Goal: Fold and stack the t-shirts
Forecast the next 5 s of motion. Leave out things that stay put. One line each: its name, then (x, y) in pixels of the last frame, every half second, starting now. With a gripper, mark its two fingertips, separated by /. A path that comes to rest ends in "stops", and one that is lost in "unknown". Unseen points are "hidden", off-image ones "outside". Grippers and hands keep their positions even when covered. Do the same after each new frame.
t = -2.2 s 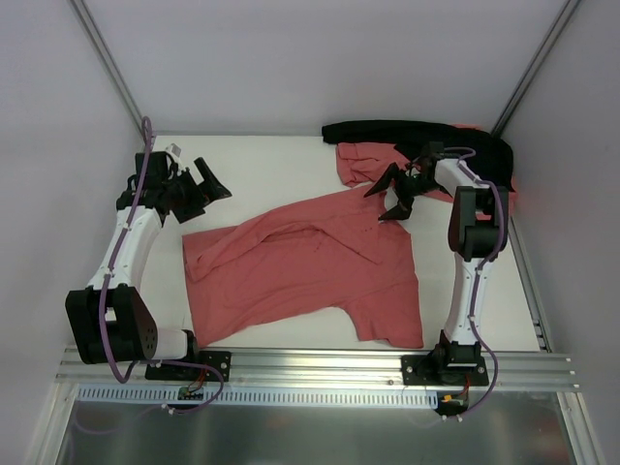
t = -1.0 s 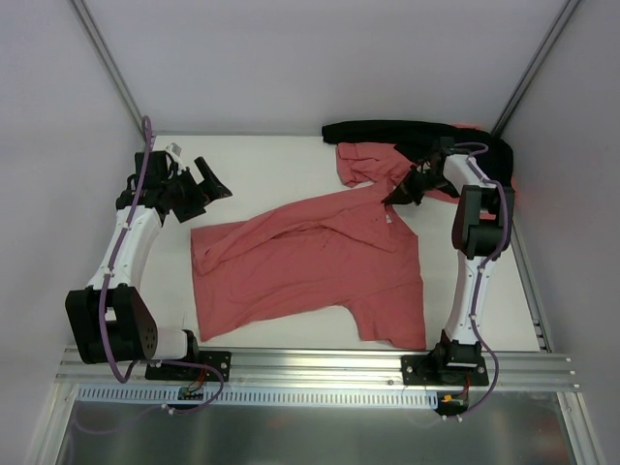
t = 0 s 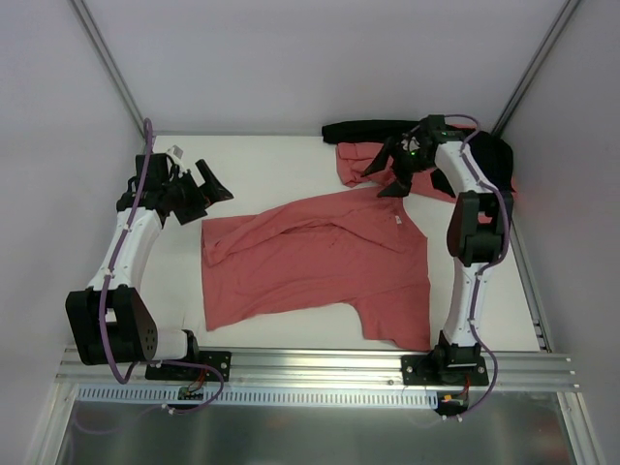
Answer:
robot's right gripper: (362, 177)/(378, 195) (349, 201)/(363, 218) (349, 200)/(363, 216) (350, 194)/(362, 208) (352, 204)/(361, 215) (352, 205)/(361, 216) (351, 202)/(361, 213) (350, 200)/(359, 211) (351, 211)/(358, 219) (352, 208)/(361, 218) (356, 204)/(365, 214)

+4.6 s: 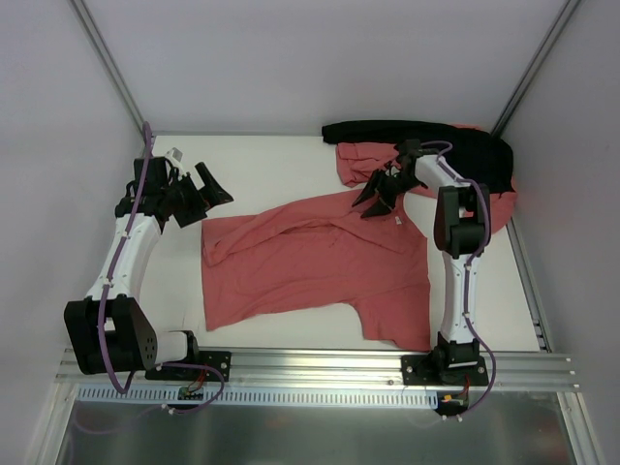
robot's left gripper: (206, 214)/(231, 198) (206, 214)/(231, 198) (206, 214)/(231, 198) (206, 214)/(231, 198) (206, 215)/(231, 200) (207, 222)/(232, 206) (206, 222)/(231, 207) (222, 238)/(240, 217) (226, 228)/(242, 204) (230, 231)/(247, 207) (230, 210)/(250, 189)
robot's right gripper: (354, 206)/(362, 216) (356, 204)/(365, 213) (356, 207)/(364, 216) (355, 210)/(359, 215) (354, 219)/(354, 219) (359, 223)/(359, 223) (355, 227)/(376, 246) (359, 178)/(377, 198) (355, 197)/(372, 218) (354, 197)/(371, 218) (354, 192)/(370, 214)

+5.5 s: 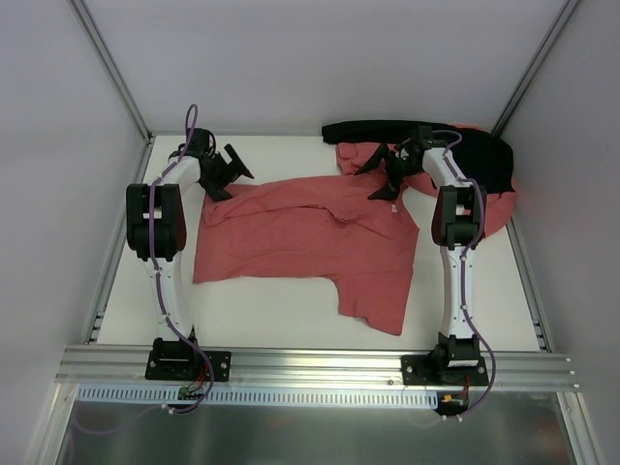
robot's left gripper: (231, 196)/(252, 177) (232, 187)/(253, 170) (218, 170)/(241, 160) (235, 259)/(253, 243) (205, 270)/(234, 255) (203, 266)/(232, 252) (205, 261)/(235, 247) (206, 261)/(235, 247) (205, 260)/(235, 247) (205, 260)/(235, 247) (200, 262)/(230, 248)
robot's right gripper: (356, 176)/(370, 198) (362, 169)/(375, 191) (388, 156)/(411, 172) (398, 263)/(429, 272) (389, 295)/(418, 308) (385, 306)/(413, 320) (385, 318)/(415, 333) (386, 318)/(414, 332) (386, 319)/(410, 330) (390, 313)/(390, 313) (392, 298)/(392, 298)

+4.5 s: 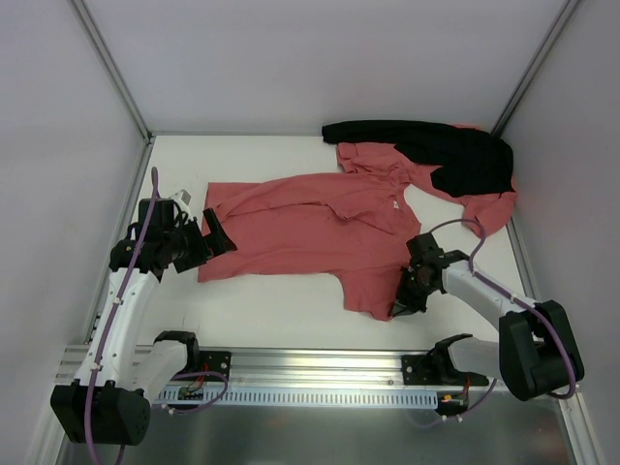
red t-shirt with white label: (314, 233) (314, 233) (314, 232) (314, 232) (314, 232) (314, 230) (313, 224) (312, 218) (311, 213) stops
robot's left gripper: (205, 260)/(235, 247) (201, 261)/(231, 247) (191, 276)/(218, 255) (193, 278)/(216, 254) (205, 273)/(213, 265) (209, 267)/(209, 267) (204, 249)/(204, 248) (202, 239)/(203, 239) (201, 228)/(202, 228) (200, 222)/(201, 221) (202, 211)/(202, 211)
robot's right gripper: (390, 314)/(390, 314) (392, 299)/(392, 299) (394, 294)/(394, 294) (396, 294)/(396, 294) (397, 293)/(397, 293) (396, 286)/(396, 286) (397, 250)/(397, 250) (387, 206)/(387, 206) (388, 183)/(388, 183) (370, 177)/(389, 197) (373, 174)/(394, 193)

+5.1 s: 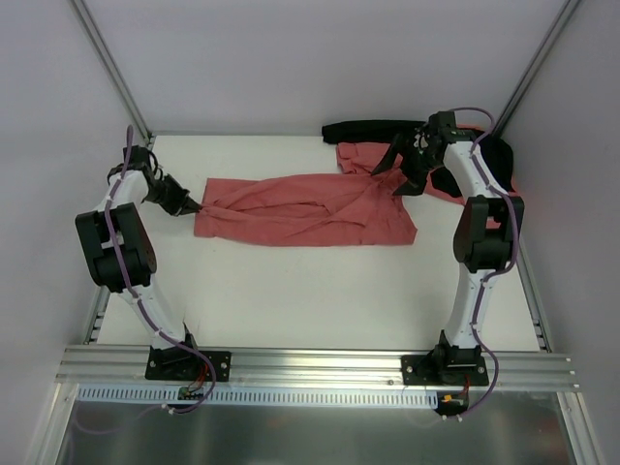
robot's left gripper: (201, 209)/(202, 208) (198, 191)/(199, 191) (203, 196)/(203, 195) (182, 208)/(195, 182) (177, 205)/(191, 178) (200, 203)/(220, 180) (197, 210)/(219, 187) (196, 215)/(218, 192) (195, 223)/(219, 201) stops
robot's right gripper: (373, 175)/(394, 194) (375, 183)/(397, 201) (378, 189)/(402, 205) (381, 196)/(405, 212) (357, 204)/(381, 218) (338, 215)/(356, 226) (346, 218)/(346, 218) (346, 179)/(346, 179) (340, 178)/(358, 197) (355, 175)/(373, 193) (359, 178)/(378, 196)

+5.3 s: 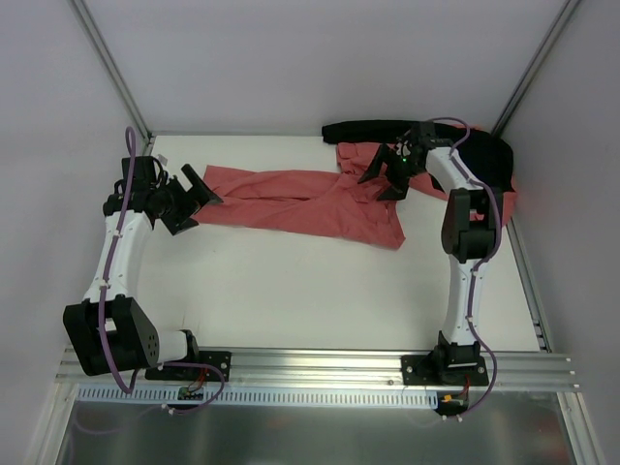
robot's left gripper: (197, 222)/(221, 200) (197, 225)/(221, 203) (197, 220)/(221, 199) (196, 219)/(221, 198) (196, 218)/(221, 198) (196, 224)/(220, 203) (213, 211)/(232, 191) (205, 192)/(226, 174) (202, 202)/(224, 184) stops
robot's right gripper: (360, 183)/(378, 199) (359, 191)/(377, 205) (359, 183)/(375, 198) (367, 189)/(367, 189) (362, 163)/(379, 182) (366, 171)/(384, 190) (371, 186)/(391, 204) (369, 190)/(390, 207) (369, 189)/(390, 206) (371, 189)/(393, 206) (372, 192)/(395, 209)

